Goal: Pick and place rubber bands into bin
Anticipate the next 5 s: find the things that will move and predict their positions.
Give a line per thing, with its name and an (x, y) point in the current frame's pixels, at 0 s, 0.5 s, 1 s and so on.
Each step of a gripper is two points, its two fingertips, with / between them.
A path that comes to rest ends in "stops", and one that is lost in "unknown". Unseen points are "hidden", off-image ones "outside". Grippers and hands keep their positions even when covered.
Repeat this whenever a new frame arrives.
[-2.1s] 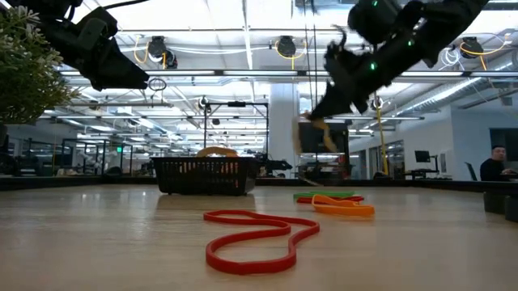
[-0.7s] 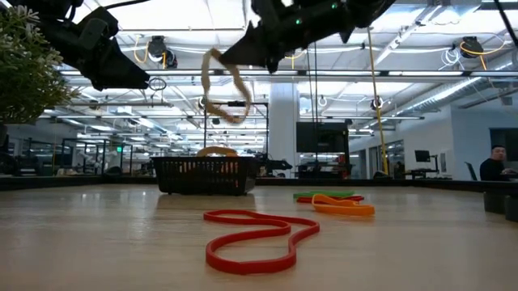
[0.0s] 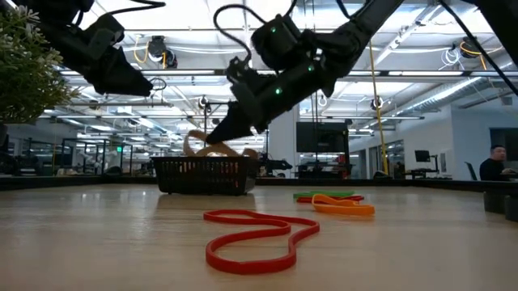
tan rubber band: (219, 149) (219, 157) (219, 159) stops
green rubber band: (332, 194) (332, 194) (332, 194) (332, 194) (332, 194) (332, 194) (331, 194) (322, 189) (312, 182) (287, 146) (262, 110)
robot's right gripper: (208, 142)/(208, 142) (209, 153)/(209, 153) (208, 151)/(211, 151) (246, 113)/(246, 113) (312, 149)/(307, 148) (320, 183)/(316, 180) (328, 193)/(325, 190) (329, 194)/(329, 194) (305, 171)/(305, 171) (280, 99)/(280, 99) (255, 51)/(255, 51)

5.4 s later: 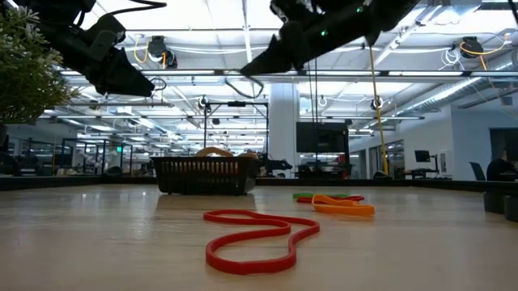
green rubber band: (244, 84) (237, 112) (230, 141) (226, 158) stops
robot's right gripper: (241, 73)/(241, 73) (226, 127)/(226, 127) (228, 156)/(228, 156) (226, 154)/(226, 152) (233, 116)/(237, 113) (256, 58)/(257, 62) (290, 126)/(291, 127) (310, 186)/(310, 183) (305, 186)/(306, 184) (311, 198)/(311, 195) (314, 203)/(314, 203)

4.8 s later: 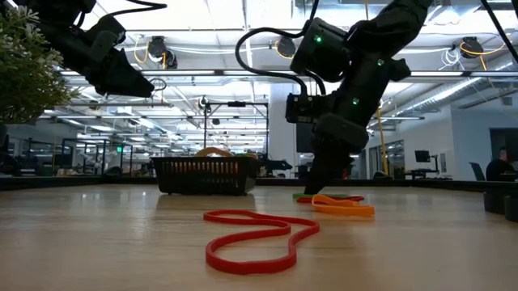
green rubber band: (321, 196) (323, 188) (301, 166) (264, 134) (227, 102) (220, 139) (219, 154) stops
robot's right gripper: (314, 203)/(314, 201) (314, 200)/(314, 200) (279, 94)/(279, 94) (248, 39)/(248, 39) (218, 92)/(218, 92) (215, 147)/(215, 147) (214, 145)/(215, 145) (219, 125)/(221, 123) (266, 83)/(264, 87) (323, 105)/(318, 111) (358, 168)/(354, 171)

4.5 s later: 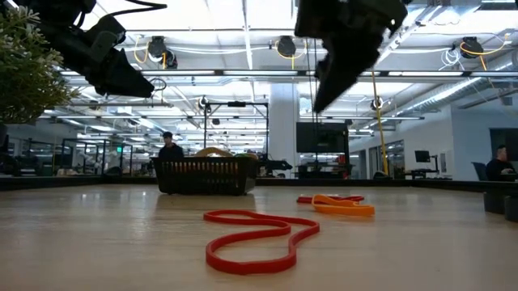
red rubber band: (330, 200) (330, 200) (330, 200) (331, 200) (332, 200) (326, 191) (292, 145) (258, 100) (231, 102) (221, 148) (220, 151)
robot's right gripper: (323, 105)/(318, 111) (358, 168)/(354, 171) (359, 183)/(353, 185) (355, 197)/(348, 196) (355, 208)/(349, 206) (348, 206)/(348, 206) (313, 125)/(313, 125) (271, 58)/(271, 58) (241, 90)/(241, 90) (231, 149)/(231, 149) (228, 146)/(229, 144)

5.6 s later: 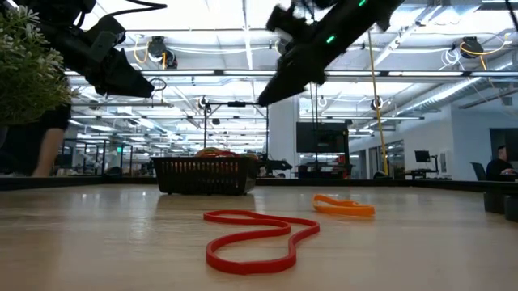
black rubber band: (506, 205) (506, 205) (506, 205) (506, 205) (506, 205) (506, 205) (506, 205) (506, 205) (491, 197) (401, 145) (294, 88)
robot's right gripper: (261, 104)/(261, 100) (375, 93)/(359, 97) (446, 137)/(422, 141) (482, 161)/(449, 157) (497, 181)/(464, 177) (502, 202)/(472, 199) (500, 200)/(472, 197) (498, 202)/(476, 199) (473, 200)/(472, 200) (358, 105)/(358, 105) (303, 34)/(303, 34)

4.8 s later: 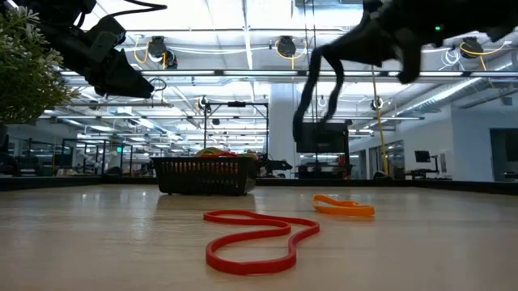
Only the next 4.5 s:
black rubber band: (319, 95) (265, 80) (228, 116) (211, 144) (209, 148) (207, 149) (215, 154) stops
robot's right gripper: (322, 52)/(322, 52) (275, 33)/(275, 33) (221, 76)/(221, 76) (220, 153)/(220, 153) (216, 154)/(216, 154) (213, 149)/(213, 147) (211, 139)/(212, 131) (234, 91)/(235, 81) (286, 103)/(281, 100) (298, 109)/(291, 108)

